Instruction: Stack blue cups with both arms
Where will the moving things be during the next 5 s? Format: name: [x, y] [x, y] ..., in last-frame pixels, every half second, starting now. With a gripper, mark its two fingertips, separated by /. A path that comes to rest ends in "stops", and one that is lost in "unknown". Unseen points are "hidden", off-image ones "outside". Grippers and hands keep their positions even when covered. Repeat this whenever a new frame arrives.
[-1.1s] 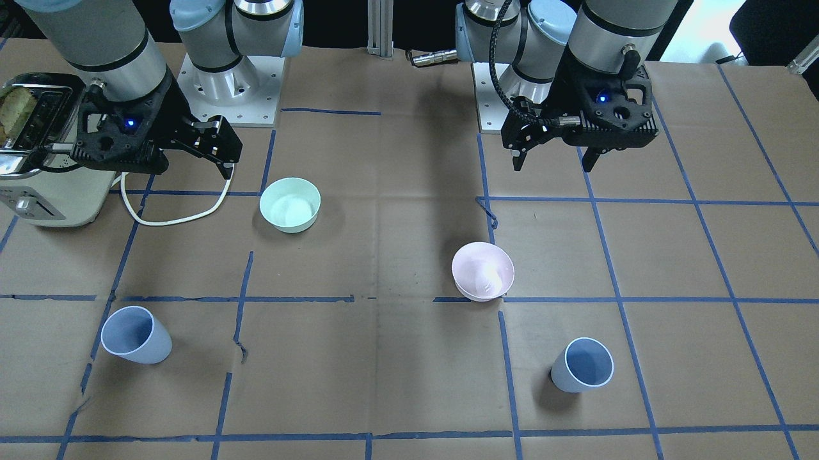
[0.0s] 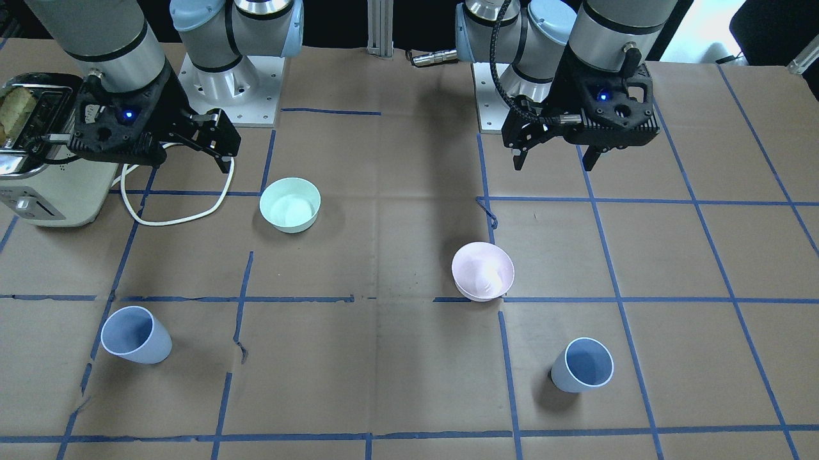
robot's left gripper: [581, 167]/[518, 166] [581, 166]/[518, 165] [580, 171]/[517, 169] [586, 246]/[525, 247] [595, 339]/[540, 341] [581, 370]/[531, 371] [561, 374]/[538, 375] [542, 377]/[538, 378] [442, 383]/[438, 384] [367, 357]/[361, 357] [366, 350]/[344, 350]
robot's right gripper: [227, 166]/[164, 160] [226, 166]/[163, 160] [226, 169]/[163, 163] [225, 169]/[161, 163] [225, 171]/[163, 165] [162, 224]/[97, 220] [91, 284]/[25, 284] [99, 310]/[39, 310] [131, 316]/[77, 316] [133, 318]/[90, 319] [110, 326]/[107, 326]

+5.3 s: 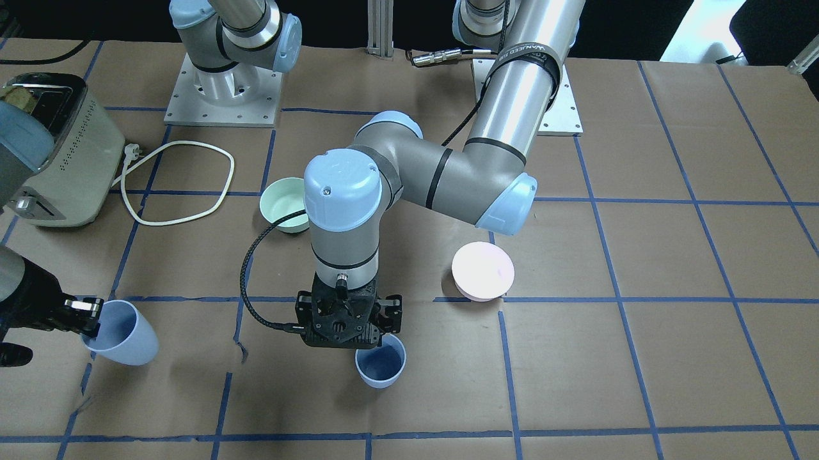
blue cup: [123, 332] [97, 289] [171, 301] [249, 316] [317, 326] [381, 335] [381, 345] [381, 351] stops
robot's left gripper: [374, 341]/[329, 339] [415, 278]/[354, 273] [532, 201]/[468, 203] [560, 172]/[497, 175] [560, 169]/[497, 173] stops
robot's right gripper: [95, 326]/[92, 326] [69, 286]/[66, 286] [139, 292]/[136, 292] [259, 308]/[256, 307] [345, 307]/[343, 306] [358, 321]/[356, 320] [359, 331]/[356, 330] [370, 339]/[350, 333] [378, 335]/[320, 320] [298, 269]/[233, 260] [240, 189]/[174, 181]

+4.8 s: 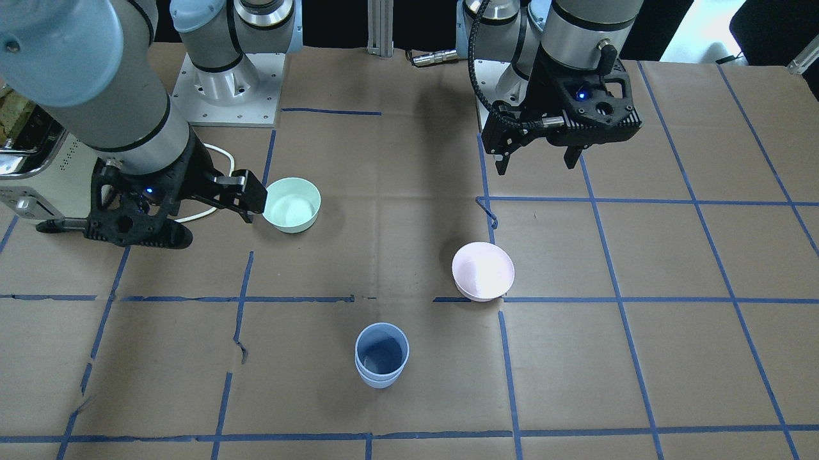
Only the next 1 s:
robot's right gripper: [254, 218]/[187, 210] [239, 186]/[176, 178] [227, 189]/[164, 180]

